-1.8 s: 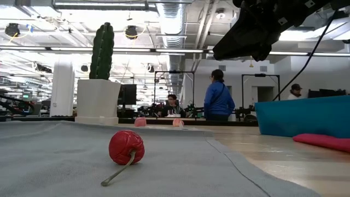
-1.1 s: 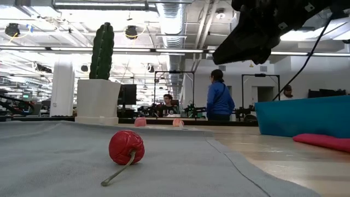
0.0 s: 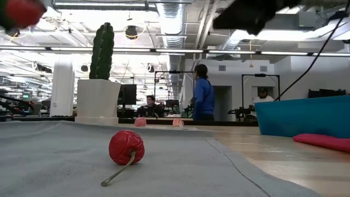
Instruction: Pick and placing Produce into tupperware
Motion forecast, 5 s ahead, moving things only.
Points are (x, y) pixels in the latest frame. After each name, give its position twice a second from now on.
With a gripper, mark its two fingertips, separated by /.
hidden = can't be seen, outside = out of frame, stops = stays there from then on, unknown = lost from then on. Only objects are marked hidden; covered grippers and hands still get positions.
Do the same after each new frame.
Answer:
red toy strawberry: (21, 11) hidden hidden hidden (176, 5) (221, 30) (254, 47) (271, 54) (278, 49) (281, 68) (286, 80)
robot's left gripper: (6, 28)/(6, 28) outside outside outside (174, 17)/(174, 17) (224, 33)/(224, 33) (245, 63)/(245, 63) (261, 62)/(261, 62) (271, 55)/(271, 55) (270, 79)/(270, 79) (277, 95)/(277, 95)
robot's right gripper: (214, 22)/(213, 27) outside outside (293, 25)/(290, 31) (291, 31)/(289, 37) stops

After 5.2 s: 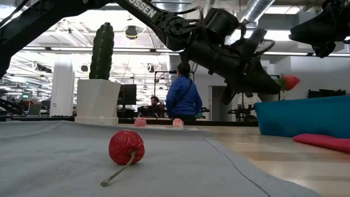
robot's left gripper: (280, 90)/(280, 89) (279, 85)/(285, 75) (264, 42)/(267, 34) outside outside outside outside outside outside (71, 3)/outside (76, 20)/(72, 15)
robot's right gripper: (291, 31)/(289, 37) (291, 31)/(289, 37) (291, 31)/(289, 37) (291, 31)/(289, 37) (291, 31)/(289, 37) (291, 30)/(289, 37) (293, 15)/(289, 22) (298, 5)/(293, 14) outside/(270, 9) outside/(190, 6) (157, 54)/(157, 60)

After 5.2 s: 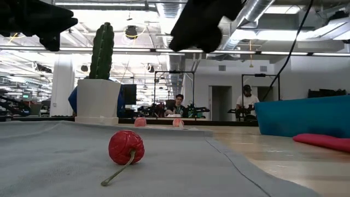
red toy cherry with stem: (126, 148) (126, 148) (126, 148) (126, 148) (126, 148) (123, 148) (121, 148) (119, 147) (118, 145) (120, 135) (117, 112)
robot's right gripper: (173, 38)/(171, 50) (186, 9)/(195, 37) (120, 68)/(143, 98) (128, 102)/(153, 127) (124, 141)/(152, 163) (119, 139)/(138, 154) (125, 143)/(127, 144) (106, 127)/(131, 149) (105, 127)/(137, 153) (130, 145)/(148, 159) (150, 142)/(150, 142)

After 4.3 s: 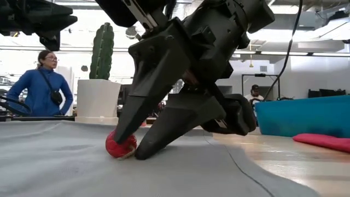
red toy cherry with stem: (121, 144) (118, 121) (116, 99) (122, 24) (169, 0) hidden hidden hidden (304, 74) hidden hidden
robot's right gripper: (121, 139)/(142, 155) (147, 153)/(156, 160) (141, 109)/(141, 109) (131, 31)/(132, 32) (175, 5)/(175, 5) outside (264, 13)/(264, 13) (299, 58)/(299, 58) (314, 85)/(314, 85) (341, 115)/(342, 115) (341, 125)/(344, 126)

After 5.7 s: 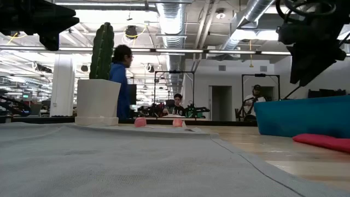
teal tupperware container: (305, 117) (305, 117) (304, 117) (301, 117) stops
folded pink cloth: (325, 142) (325, 142) (324, 142) (321, 144) (318, 145) stops
robot's left gripper: (79, 19)/(76, 14) (81, 27)/(79, 22) (81, 26)/(79, 21) (81, 27)/(79, 21) (81, 31)/(79, 26) (81, 36)/(80, 31) (81, 39)/(80, 34) (81, 41)/(79, 36) (81, 41)/(80, 36) (81, 37)/(80, 32) (81, 35)/(80, 30)
robot's right gripper: (292, 84)/(301, 87) (333, 92)/(341, 91) outside outside (334, 103)/(338, 101) (265, 63)/(267, 69) (241, 100)/(244, 104) (229, 107)/(232, 109) (190, 75)/(194, 80) (173, 88)/(182, 93) (170, 102)/(180, 106)

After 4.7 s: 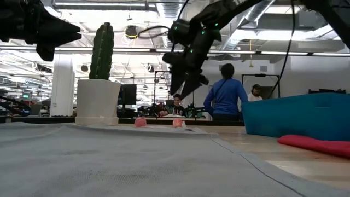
robot's left gripper: (81, 35)/(80, 31) (81, 33)/(80, 28) (81, 32)/(80, 27) (81, 31)/(79, 26) (80, 30)/(78, 24) (80, 33)/(77, 28) (80, 34)/(78, 29) (79, 34)/(77, 29) (79, 35)/(76, 30) (77, 33)/(74, 27) (78, 25)/(74, 19)
robot's right gripper: (170, 95)/(179, 99) (170, 103)/(181, 109) (168, 109)/(180, 116) (171, 114)/(183, 120) (166, 107)/(180, 117) (189, 114)/(194, 117) (191, 115)/(194, 116) (154, 93)/(162, 101) (130, 81)/(141, 91) (120, 77)/(131, 86) (127, 89)/(138, 98)

